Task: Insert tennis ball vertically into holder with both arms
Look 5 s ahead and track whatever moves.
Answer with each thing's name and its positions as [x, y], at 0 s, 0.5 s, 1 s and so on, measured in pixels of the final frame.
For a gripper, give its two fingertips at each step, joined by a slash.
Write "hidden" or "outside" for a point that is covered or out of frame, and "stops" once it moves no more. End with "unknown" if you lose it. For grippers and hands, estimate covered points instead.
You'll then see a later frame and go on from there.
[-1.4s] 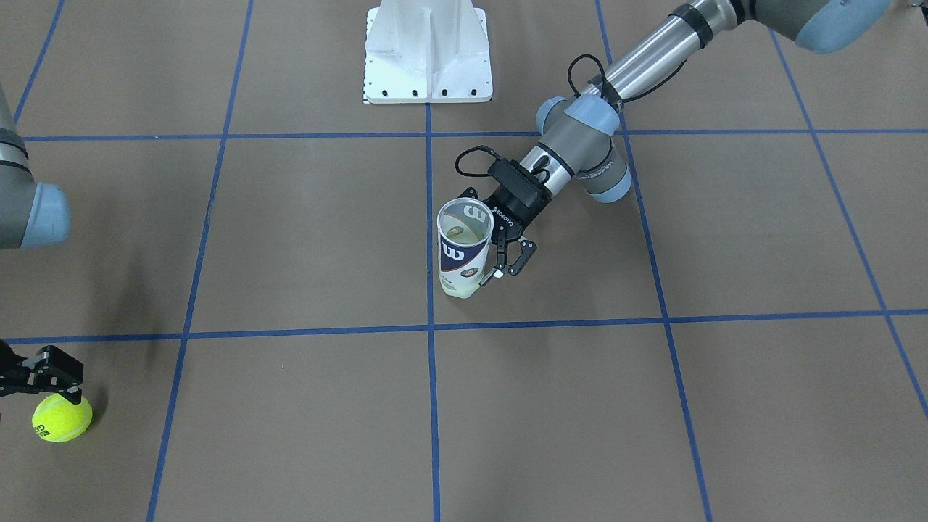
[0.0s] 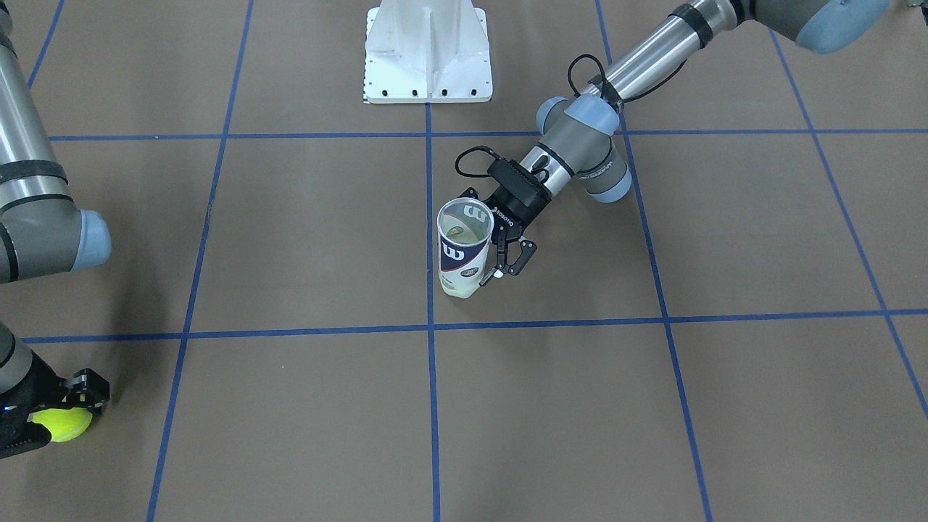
yellow tennis ball: [62, 416] [56, 427] [49, 437] [168, 407] [320, 362] [398, 289] [467, 224] stops
robot's right gripper: [96, 413]/[26, 430] [93, 417]/[35, 432] [77, 430]/[25, 446] [190, 432]/[139, 441] [386, 353]/[338, 358] [484, 274]/[433, 281] [498, 230]/[449, 236] [498, 224]/[451, 229] [501, 221]/[448, 226] [505, 211]/[439, 218] [502, 205]/[442, 212]

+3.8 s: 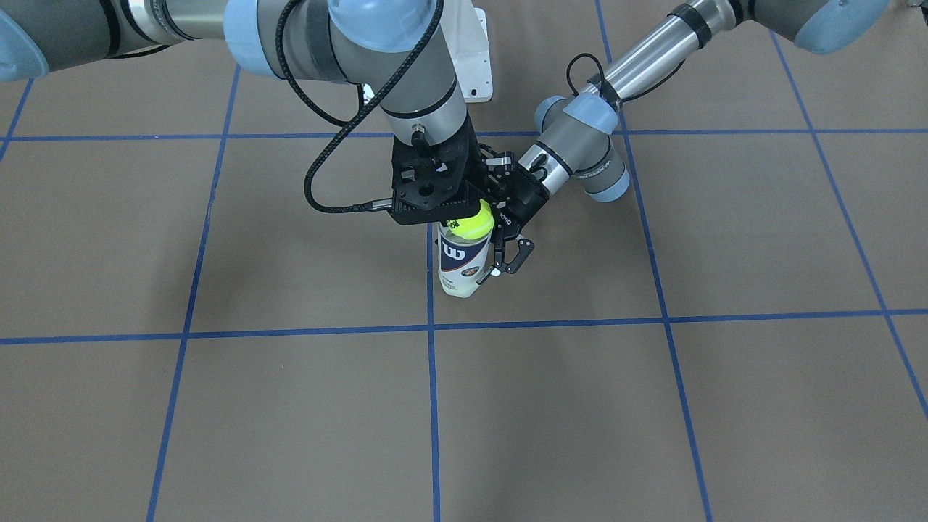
yellow tennis ball: [467, 218] [466, 219] [466, 220] [466, 222] [465, 233] [464, 244] stops
robot's left gripper: [476, 282]/[438, 246] [476, 282]/[438, 245] [476, 283]/[438, 246] [477, 283]/[439, 247] [477, 284]/[439, 247] [477, 284]/[439, 247] [478, 284]/[440, 248] [478, 284]/[440, 248] [493, 277]/[455, 241] [543, 245]/[506, 210] [605, 234]/[563, 197]
robot's right gripper: [499, 222]/[452, 227] [506, 216]/[441, 223] [505, 205]/[439, 213] [491, 209]/[454, 214] [470, 216]/[470, 216] [464, 219]/[464, 219] [475, 214]/[460, 216] [495, 200]/[434, 208] [493, 197]/[425, 206] [467, 203]/[398, 211] [392, 207]/[325, 215]

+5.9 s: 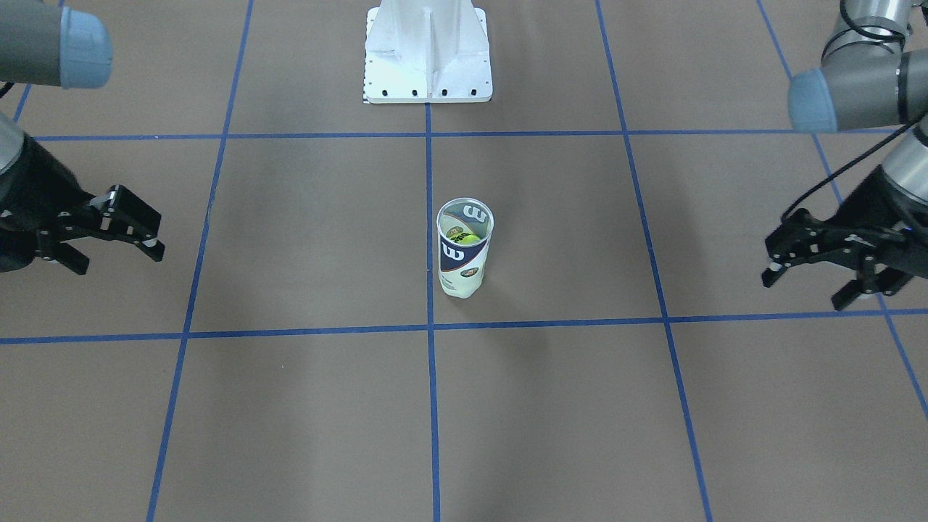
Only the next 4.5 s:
robot's left gripper: [827, 301]/[763, 278] outside/[879, 275] outside outside outside outside stops
robot's right gripper: [163, 258]/[93, 270] outside outside outside outside outside outside outside stops

